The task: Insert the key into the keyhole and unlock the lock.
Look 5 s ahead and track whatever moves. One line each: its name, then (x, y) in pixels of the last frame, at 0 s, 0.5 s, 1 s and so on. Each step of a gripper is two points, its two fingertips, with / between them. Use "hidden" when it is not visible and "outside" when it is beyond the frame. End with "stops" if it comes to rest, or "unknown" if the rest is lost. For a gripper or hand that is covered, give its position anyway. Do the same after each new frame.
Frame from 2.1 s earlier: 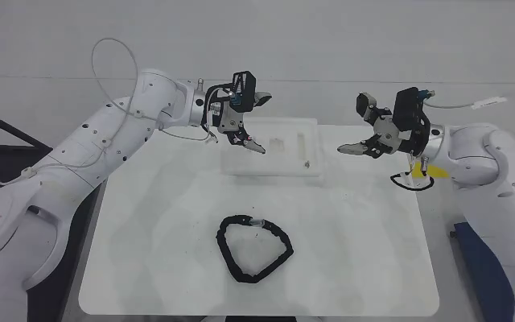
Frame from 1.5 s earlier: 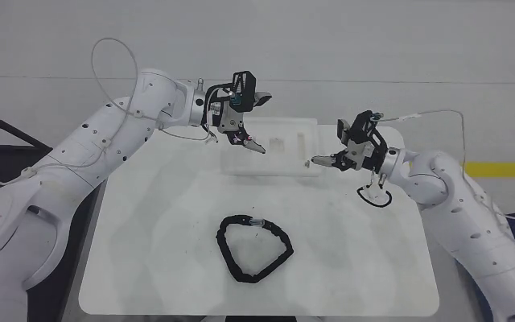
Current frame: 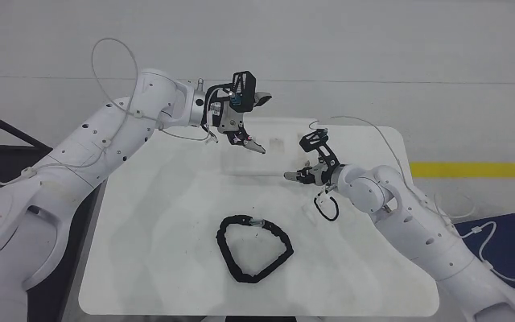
small metal key: (307, 164) (307, 164) (307, 164) (307, 164) (305, 163) (319, 161) (333, 160) (342, 159) stops
robot's left gripper: (269, 95)/(264, 153) (269, 95)/(264, 153) (269, 95)/(264, 153) (269, 95)/(264, 153) (269, 95)/(264, 153) (269, 95)/(264, 153) (269, 95)/(264, 153) (269, 95)/(264, 153) (269, 96)/(264, 153) (257, 148)/(253, 197) (254, 180)/(242, 229)
robot's right gripper: (282, 177)/(316, 160) (286, 175)/(318, 160) (297, 166)/(311, 161) (300, 166)/(308, 164) (307, 160)/(307, 160) (317, 156)/(318, 156) (339, 158)/(339, 158) (344, 159)/(344, 159) stops

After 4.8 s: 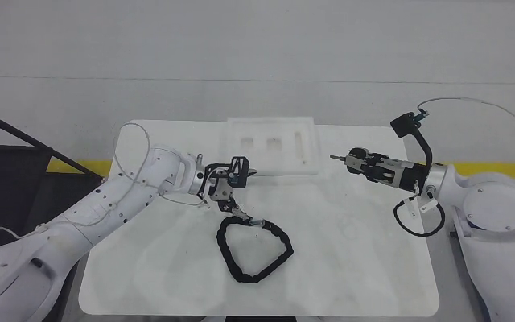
small metal key: (342, 159) (342, 159) (342, 159) (342, 159) (342, 159) (342, 159) (342, 159) (340, 160) (343, 175) (352, 169) (352, 169)
black chain lock: (254, 247) (254, 247) (254, 247) (254, 247) (254, 247) (256, 246) (257, 244) (261, 239) (279, 215) (288, 213) (292, 202)
robot's left gripper: (254, 170)/(247, 219) (254, 191)/(239, 239) (255, 191)/(240, 239) (254, 200)/(244, 249) (256, 208)/(250, 242) (257, 211)/(254, 235) (260, 220)/(260, 221) (273, 210)/(273, 212) (286, 202)/(286, 204) (300, 196)/(300, 199) (303, 195)/(303, 197)
robot's right gripper: (344, 159)/(344, 159) (344, 159)/(344, 159) (344, 159)/(344, 159) (344, 159)/(344, 159) (344, 159)/(344, 159) (344, 159)/(344, 159) (344, 159)/(344, 159) (342, 161)/(342, 161) (345, 176)/(345, 175) (356, 170)/(356, 170) (356, 170)/(356, 170)

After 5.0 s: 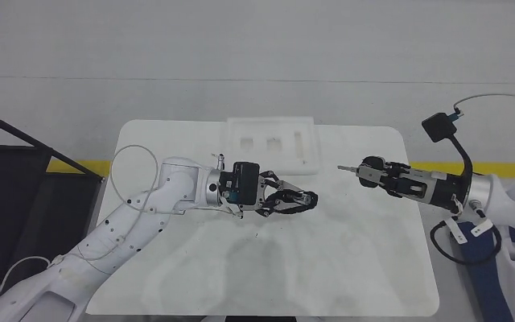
small metal key: (352, 169) (353, 191) (343, 206) (340, 202) (342, 201) (344, 200) (346, 200) (345, 200) (344, 199) (342, 197) (341, 194)
black chain lock: (292, 202) (298, 200) (308, 200) (315, 200) (315, 202) (315, 203) (314, 204) (315, 204) (313, 201) stops
robot's left gripper: (303, 195)/(303, 197) (310, 190)/(310, 192) (319, 187)/(319, 189) (326, 188)/(326, 191) (325, 189)/(325, 191) (326, 192)/(326, 194) (327, 193)/(327, 195) (330, 195)/(329, 197) (329, 192)/(329, 194) stops
robot's right gripper: (356, 170)/(356, 170) (357, 191)/(357, 191) (346, 207)/(346, 207) (342, 203)/(343, 203) (347, 199)/(347, 199) (347, 200)/(347, 200) (347, 201)/(347, 201) (346, 202)/(347, 201) (344, 200)/(344, 200) (341, 196)/(342, 196) (339, 194)/(340, 194)

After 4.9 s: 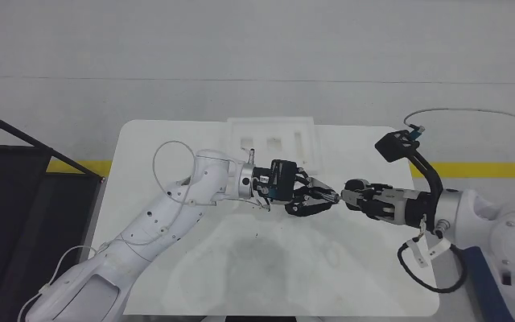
small metal key: (341, 196) (340, 190) (339, 189) (338, 189) (339, 190) (341, 195) (324, 207) (309, 212) (293, 207) (269, 187) (269, 187)
black chain lock: (312, 201) (308, 200) (308, 201) (308, 201) (302, 202) (288, 203) (266, 205) (250, 209) (240, 214) (243, 215) (253, 214)
robot's left gripper: (331, 192)/(331, 194) (329, 188)/(329, 190) (326, 186)/(326, 188) (322, 183)/(322, 186) (319, 183)/(319, 185) (304, 191)/(304, 193) (279, 194)/(279, 196) (256, 198)/(256, 200) (246, 202)/(246, 205) (251, 205)/(251, 207) (261, 206)/(261, 208)
robot's right gripper: (340, 194)/(340, 194) (339, 188)/(339, 188) (335, 188)/(336, 188) (335, 184)/(335, 184) (338, 186)/(338, 186) (337, 194)/(338, 194) (317, 208)/(318, 208) (310, 214)/(310, 214) (304, 206)/(326, 206) (307, 214)/(321, 200) (303, 207)/(303, 206)

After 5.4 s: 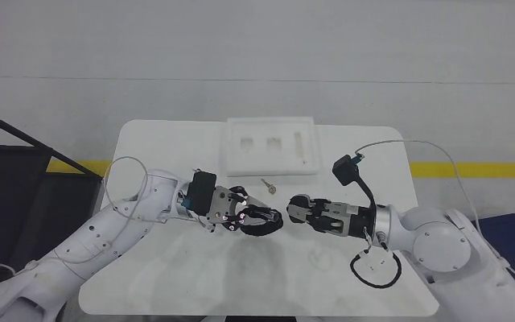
black chain lock: (261, 221) (260, 217) (259, 213) (257, 209) (222, 199) (208, 195) (205, 196) stops
robot's left gripper: (269, 211)/(269, 214) (276, 213)/(276, 216) (275, 212)/(275, 214) (252, 199)/(252, 201) (216, 187)/(216, 190) (199, 179)/(199, 181) stops
robot's right gripper: (285, 209)/(285, 209) (273, 215)/(273, 214) (272, 210)/(272, 210) (289, 200)/(290, 200) (274, 201)/(274, 201) (267, 197)/(267, 196) (266, 196)/(267, 196) (265, 198)/(267, 191) (265, 203)/(268, 185) (265, 200)/(268, 183) (267, 190)/(268, 189)

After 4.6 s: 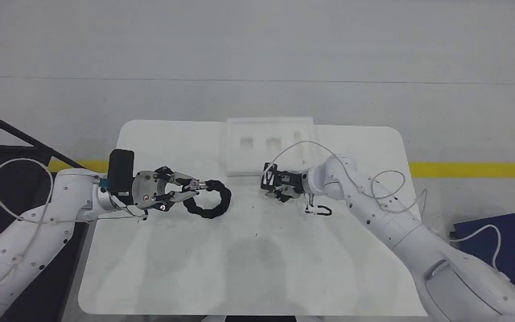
robot's right gripper: (265, 199)/(268, 184) (267, 189)/(267, 188) (265, 193)/(265, 192) (266, 208)/(264, 187) (266, 204)/(265, 183) (266, 201)/(265, 184) (266, 192)/(266, 191) (261, 190)/(261, 186) (256, 190)/(257, 178) (257, 188)/(257, 174) (256, 184)/(256, 175)

